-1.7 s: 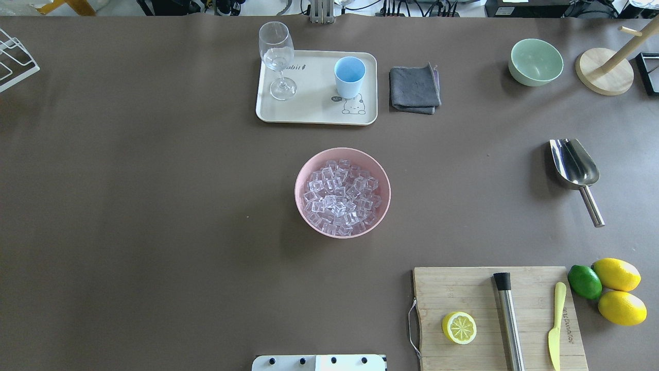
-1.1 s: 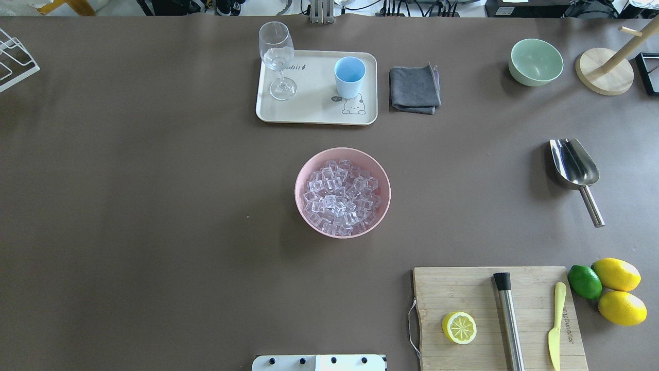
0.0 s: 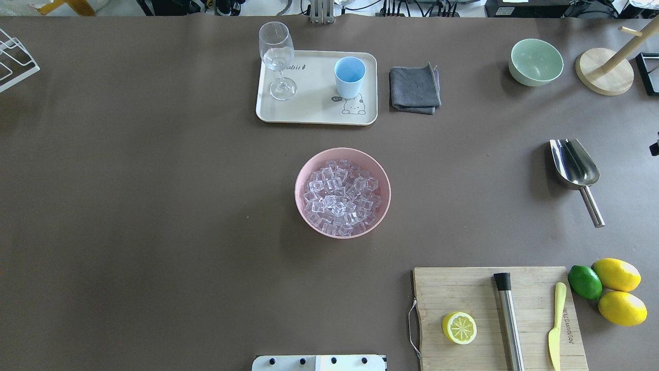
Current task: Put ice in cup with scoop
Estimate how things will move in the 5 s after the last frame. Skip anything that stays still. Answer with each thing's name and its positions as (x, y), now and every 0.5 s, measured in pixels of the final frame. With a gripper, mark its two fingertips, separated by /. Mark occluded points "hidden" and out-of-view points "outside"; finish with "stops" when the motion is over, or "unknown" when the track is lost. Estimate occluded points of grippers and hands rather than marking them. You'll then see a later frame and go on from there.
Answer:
metal scoop: (578, 175) (578, 175) (578, 175) (578, 175) (585, 169) (609, 150) (579, 118) (548, 107) (515, 126) (482, 144) (455, 155)
robot's left gripper: outside outside (39, 136)/(73, 148) (119, 141)/(147, 161) (183, 159)/(206, 186) (236, 171)/(254, 202) (259, 166)/(272, 198) (274, 167)/(282, 201) (287, 180)/(293, 215) (281, 188)/(286, 224) (287, 195)/(293, 230)
robot's right gripper: (654, 152)/outside (592, 175)/(630, 179) (563, 207)/(602, 207) (564, 214)/(598, 213) (586, 222)/(595, 222) (615, 204)/(625, 202) (616, 170)/(626, 167) (571, 147)/(577, 140) (534, 145)/(536, 136) (532, 147)/(531, 137) (529, 156)/(527, 146)

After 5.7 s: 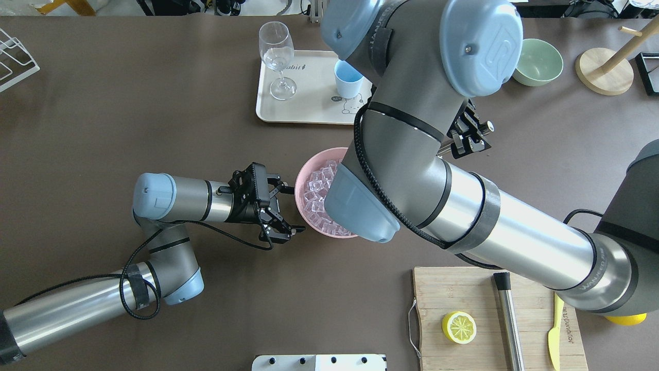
metal scoop: (424, 159) (412, 176) (404, 187) (395, 188) (387, 187) (382, 184) (379, 181) (377, 177) (376, 174) stops
pink bowl of ice: (343, 193) (343, 193) (343, 193) (344, 192) (346, 190) (350, 184) (353, 180) (354, 178) stops
robot's left gripper: (297, 194)/(303, 229) (298, 195)/(304, 229) (299, 194)/(305, 229) (299, 194)/(305, 229) (299, 195)/(305, 229) (298, 195)/(304, 230) (297, 196)/(303, 230) (301, 194)/(308, 228) (303, 194)/(310, 227) (304, 189)/(312, 222) (297, 165)/(307, 197)
robot's right gripper: (486, 147)/(483, 137) (471, 165)/(469, 155) (464, 173)/(462, 162) (449, 176)/(448, 166) (445, 177)/(444, 167) (444, 180)/(444, 171) (444, 182)/(444, 172) (450, 183)/(450, 174) (445, 183)/(446, 174) (436, 182)/(437, 172) (428, 183)/(429, 174)

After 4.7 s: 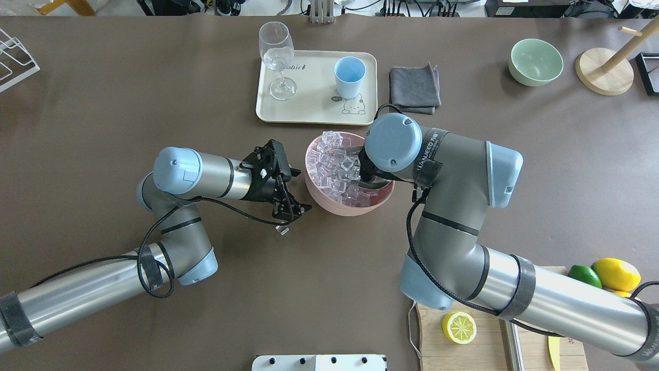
metal scoop: (373, 170) (371, 173) (370, 174) (369, 176) (369, 177) (374, 174) (385, 166) (393, 153) (396, 133) (402, 110) (444, 88)
pink bowl of ice: (350, 173) (351, 176) (352, 178) (353, 179) (354, 180) (354, 179) (354, 178) (354, 178) (349, 182) (341, 187) (341, 187)
small heap of clear ice cubes: (345, 170) (346, 172) (347, 174) (348, 176) (349, 177) (357, 175) (367, 166) (375, 152) (380, 130) (388, 105) (430, 78)
robot's left gripper: (299, 177)/(309, 209) (299, 162)/(309, 193) (300, 161)/(311, 193) (301, 162)/(311, 194) (301, 162)/(311, 194) (301, 162)/(311, 194) (301, 162)/(311, 194) (301, 162)/(311, 194) (294, 165)/(304, 198) (284, 172)/(293, 206) (269, 175)/(278, 211)
robot's right gripper: (430, 181)/(431, 172) (427, 185)/(428, 176) (424, 189)/(425, 180) (417, 190)/(418, 181) (416, 192)/(417, 183) (430, 192)/(431, 183) (441, 186)/(442, 177) (451, 173)/(452, 163) (440, 169)/(442, 159) (447, 157)/(450, 149) (473, 145)/(479, 139)

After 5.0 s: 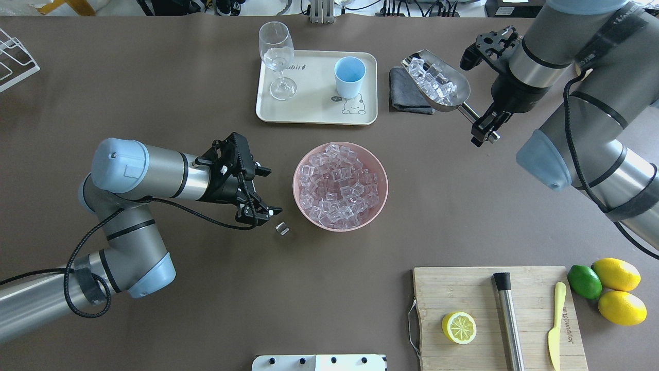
metal scoop: (445, 88) (439, 71) (415, 63) (394, 61) (385, 62) (381, 68) (380, 72) (380, 75) stops
small heap of clear ice cubes: (430, 77) (428, 62) (405, 54) (386, 52) (375, 54) hidden hidden (361, 67) (362, 69) (359, 70) (350, 69)
robot's left gripper: (268, 176)/(278, 211) (226, 175)/(239, 212) (172, 165)/(192, 198) (83, 144)/(114, 169) outside/(19, 161) outside outside outside outside stops
robot's right gripper: (473, 144)/(479, 139) (472, 129)/(479, 124) (444, 114)/(452, 110) (428, 110)/(435, 105) (420, 111)/(428, 106) (414, 107)/(422, 102) (419, 108)/(426, 103) (416, 105)/(423, 100) (417, 105)/(424, 100) (422, 106)/(429, 101) (422, 106)/(429, 101)

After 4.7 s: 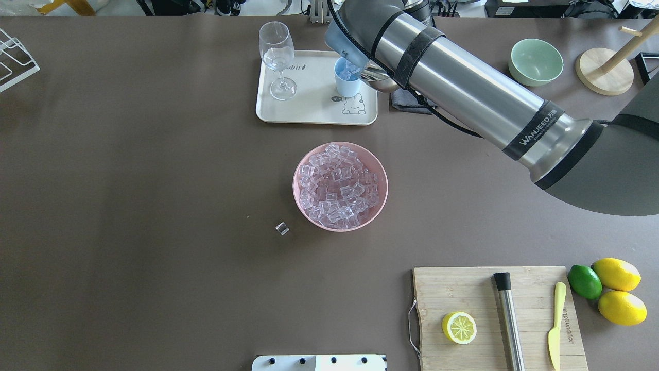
metal scoop: (383, 79) (382, 77) (407, 52) (475, 53) (528, 81) (556, 112) (584, 143) (590, 154) (584, 155) stops
robot's right gripper: (422, 106)/(429, 101) (422, 105)/(429, 100) (440, 78)/(447, 73) (503, 96)/(513, 92) (576, 148)/(587, 145) (612, 185)/(622, 184) (595, 203)/(605, 203) (586, 205)/(594, 205) (574, 204)/(589, 204) (567, 189)/(603, 189) (631, 141)/outside

